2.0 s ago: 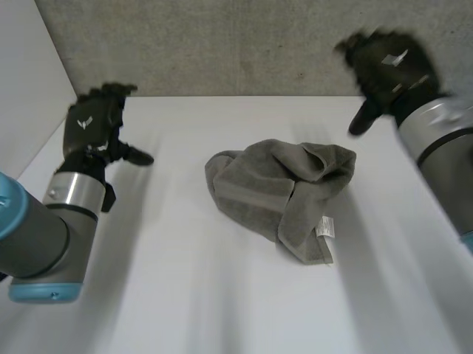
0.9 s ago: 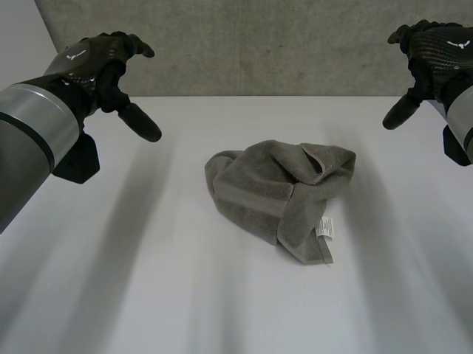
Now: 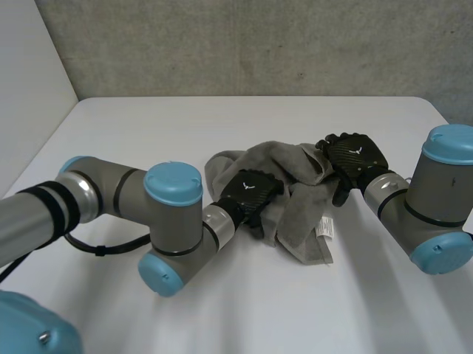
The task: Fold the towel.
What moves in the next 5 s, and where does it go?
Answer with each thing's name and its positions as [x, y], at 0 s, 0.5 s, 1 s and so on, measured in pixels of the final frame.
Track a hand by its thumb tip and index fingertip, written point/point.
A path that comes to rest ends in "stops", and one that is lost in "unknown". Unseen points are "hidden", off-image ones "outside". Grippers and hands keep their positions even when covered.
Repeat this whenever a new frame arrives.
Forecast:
gray towel: [281, 192] [272, 194] [244, 201] [223, 204] [226, 199] [235, 191] [244, 183] [249, 186] [253, 190] stops
left hand: [259, 235]/[282, 188] [224, 190]/[236, 160] [180, 185]/[187, 159] [157, 198]/[165, 170] [158, 199]/[166, 174] [161, 196]/[169, 175] [164, 192]/[172, 175] [175, 213]/[191, 168] [183, 225]/[204, 167] [186, 216]/[201, 178] [188, 207]/[198, 189]
right hand: [337, 204]/[319, 146] [342, 236]/[306, 173] [311, 264]/[278, 201] [282, 262]/[263, 222] [285, 247]/[270, 220] [296, 233]/[281, 207] [308, 220]/[292, 193] [329, 234]/[301, 187] [344, 243]/[309, 182] [344, 235]/[315, 174] [344, 227]/[322, 166]

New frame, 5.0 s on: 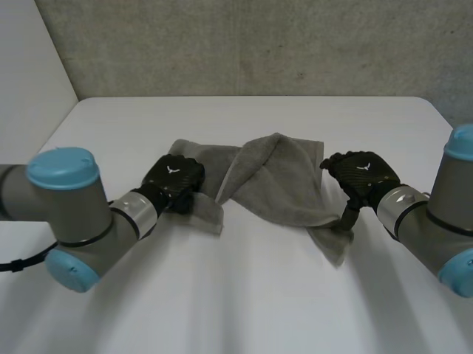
gray towel: [255, 188] [258, 201] [261, 214] [261, 226] [249, 209] [263, 222] [263, 222] [263, 221] [256, 222] [247, 223] [244, 223]
left hand: [188, 207]/[198, 189] [169, 202]/[177, 184] [150, 197]/[155, 180] [130, 175]/[131, 160] [154, 104]/[154, 90] [143, 141]/[135, 90] [156, 193]/[163, 160] [161, 204]/[171, 182] [161, 176]/[169, 157] [147, 177]/[155, 143] [137, 202]/[150, 160]
right hand: [344, 227]/[322, 166] [356, 227]/[322, 168] [367, 228]/[322, 171] [338, 238]/[297, 185] [338, 262]/[299, 205] [334, 267]/[296, 210] [335, 266]/[298, 209] [336, 266]/[299, 209] [337, 266]/[301, 209] [338, 268]/[301, 212] [337, 270]/[300, 214]

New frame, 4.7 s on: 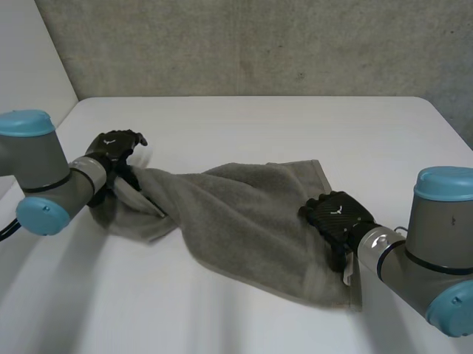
gray towel: [245, 223] [244, 223] [242, 223] [241, 222] [240, 221] [238, 220] [232, 219] [226, 218] [240, 197] [262, 164] [256, 144]
left hand: [137, 187]/[146, 144] [137, 212]/[154, 171] [137, 236]/[162, 199] [135, 226]/[153, 197] [133, 216]/[144, 195] [128, 205]/[134, 190] [111, 189]/[116, 175] [94, 172]/[99, 160] [87, 157]/[90, 143] [94, 131]/[95, 116] [123, 88]/[121, 73]
right hand: [338, 269]/[301, 213] [337, 271]/[300, 215] [336, 273]/[299, 217] [335, 274]/[299, 218] [335, 274]/[298, 219] [335, 277]/[298, 224] [340, 288]/[305, 242] [344, 299]/[311, 260] [383, 215]/[357, 181] [423, 85]/[405, 56] [386, 58]/[366, 32]

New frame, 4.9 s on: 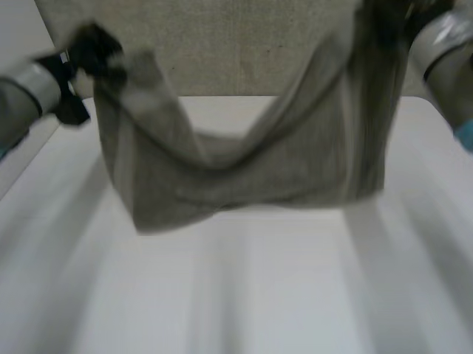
gray towel: [259, 140] [247, 160] [238, 177] [236, 185] [236, 187] [236, 187] [236, 188] [237, 190] [241, 177] [241, 106] [248, 155]
left hand: [123, 76]/[120, 60] [124, 137]/[125, 122] [125, 194]/[132, 172] [123, 237]/[142, 179] [120, 258]/[150, 201] [131, 259]/[152, 225] [129, 248]/[146, 224] [123, 226]/[135, 207] [100, 138]/[103, 119] [113, 43]/[116, 30] [141, 179]/[146, 165]
right hand: [386, 41]/[365, 15] [386, 128]/[367, 102] [387, 200]/[369, 173] [388, 209]/[370, 184] [385, 214]/[368, 188] [384, 216]/[367, 190] [385, 219]/[367, 193] [400, 206]/[378, 180] [425, 190]/[395, 164] outside [367, 179]/[350, 153]

